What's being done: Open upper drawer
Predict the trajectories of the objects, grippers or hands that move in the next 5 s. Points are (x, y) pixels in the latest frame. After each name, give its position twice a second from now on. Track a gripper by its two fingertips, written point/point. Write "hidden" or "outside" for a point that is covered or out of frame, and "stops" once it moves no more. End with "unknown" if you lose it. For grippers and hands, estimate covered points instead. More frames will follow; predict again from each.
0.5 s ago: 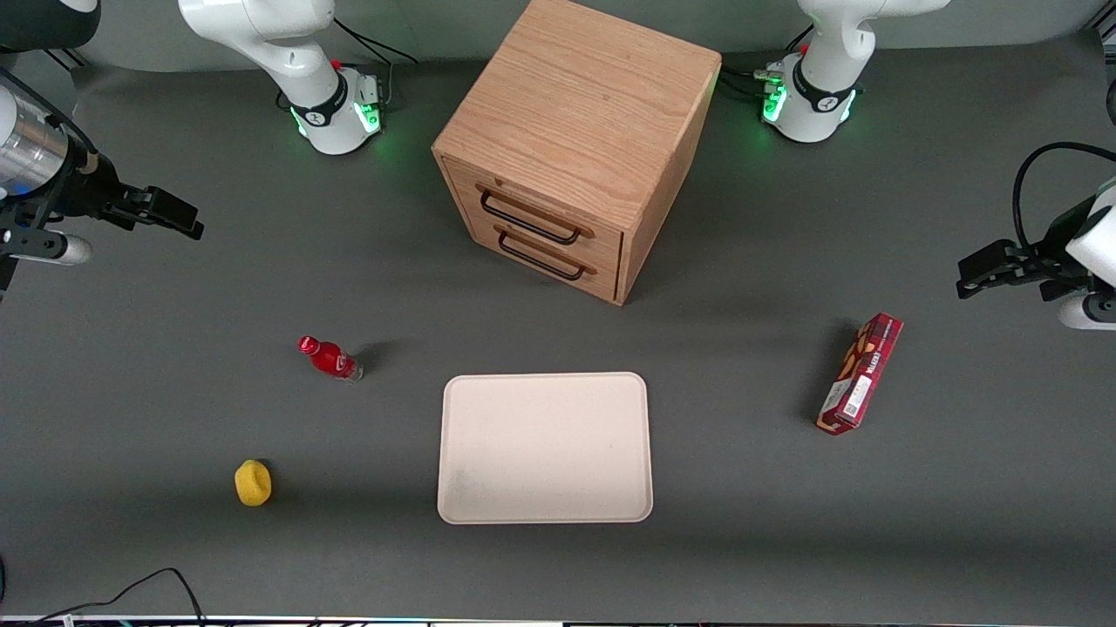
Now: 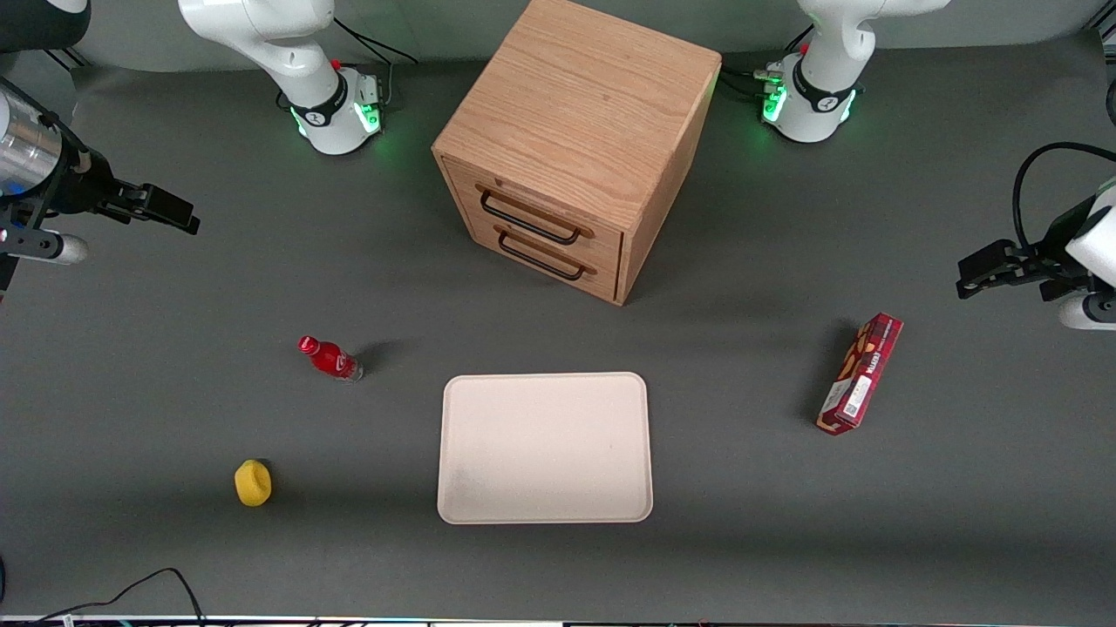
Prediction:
upper wooden drawer: (568, 148) (568, 148) (568, 148) (568, 148) (568, 148) (568, 148) (567, 150) (563, 158) (548, 187) (532, 215) (516, 245)
gripper: (134, 218)/(195, 228) (185, 208)/(253, 197) (331, 239)/(373, 187) (450, 265)/(471, 211) (499, 276)/(517, 225) (522, 267)/(542, 217) (526, 277)/(546, 229) (521, 299)/(542, 250) (496, 341)/(519, 294) (474, 361)/(500, 315) (460, 382)/(488, 337)

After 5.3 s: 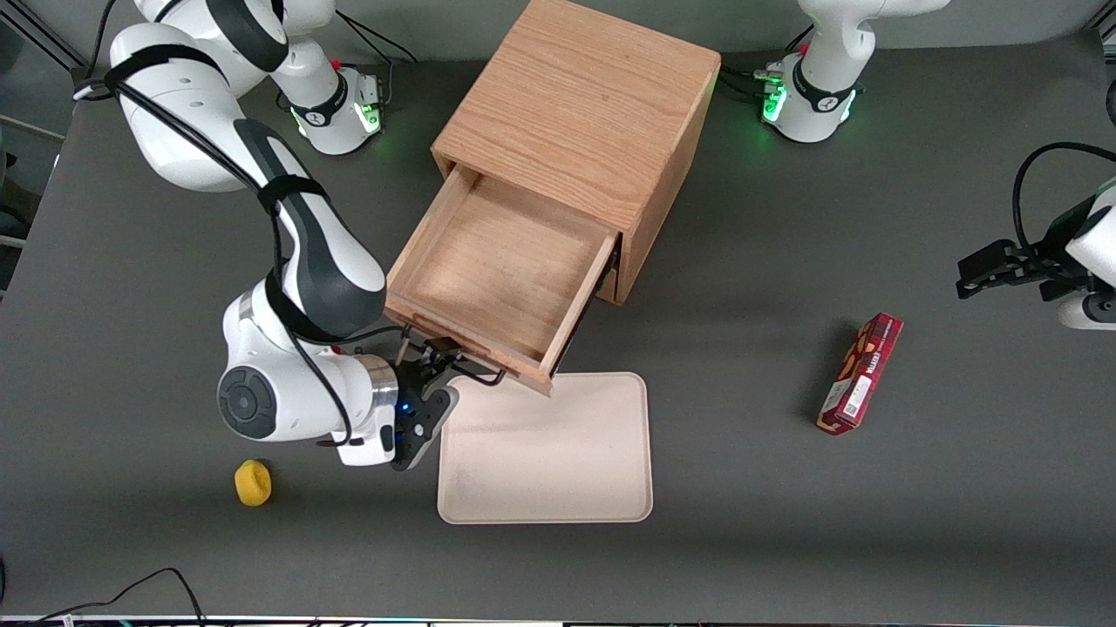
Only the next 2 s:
gripper: (433, 405)/(463, 361) (419, 414)/(449, 370) (383, 393)/(419, 338) (278, 266)/(345, 215) (60, 200)/(131, 188)

